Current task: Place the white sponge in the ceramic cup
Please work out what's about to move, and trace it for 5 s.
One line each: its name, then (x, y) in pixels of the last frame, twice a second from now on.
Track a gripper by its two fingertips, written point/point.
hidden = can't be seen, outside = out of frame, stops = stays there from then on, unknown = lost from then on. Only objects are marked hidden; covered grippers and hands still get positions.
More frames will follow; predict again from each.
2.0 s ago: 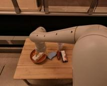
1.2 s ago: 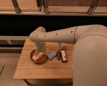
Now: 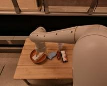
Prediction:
robot's right gripper: (37, 57)/(47, 56) (43, 48)/(52, 50) (49, 42)/(58, 45) (52, 47)/(60, 51) (51, 48)/(58, 53) (49, 49)/(57, 54) (52, 51)/(60, 55) (52, 52)/(59, 57) (49, 53)/(56, 58) (47, 55)/(54, 59) (47, 55)/(54, 60)

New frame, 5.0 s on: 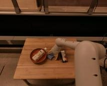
blue sponge: (52, 55) (53, 56) (53, 52) (54, 45) (60, 43) (62, 41) (66, 40) (68, 38) (64, 38) (63, 39) (62, 39)
robot's right gripper: (47, 55)/(54, 60) (50, 57)/(52, 59) (51, 54)/(51, 54) (50, 46)/(50, 47) (60, 43)/(61, 43) (61, 43)/(62, 43) (64, 41)/(65, 42) (67, 39)/(67, 39) (62, 40)/(63, 40) (61, 40)/(62, 40) (61, 41)/(62, 41)

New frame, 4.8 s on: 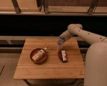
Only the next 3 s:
blue sponge: (63, 39) (62, 40) (61, 41) stops
robot's right gripper: (61, 40)/(62, 40) (61, 42)/(61, 42) (60, 42)/(61, 42) (59, 42)/(60, 42) (60, 41)/(60, 41) (57, 40)/(62, 43) (57, 39)/(63, 43)

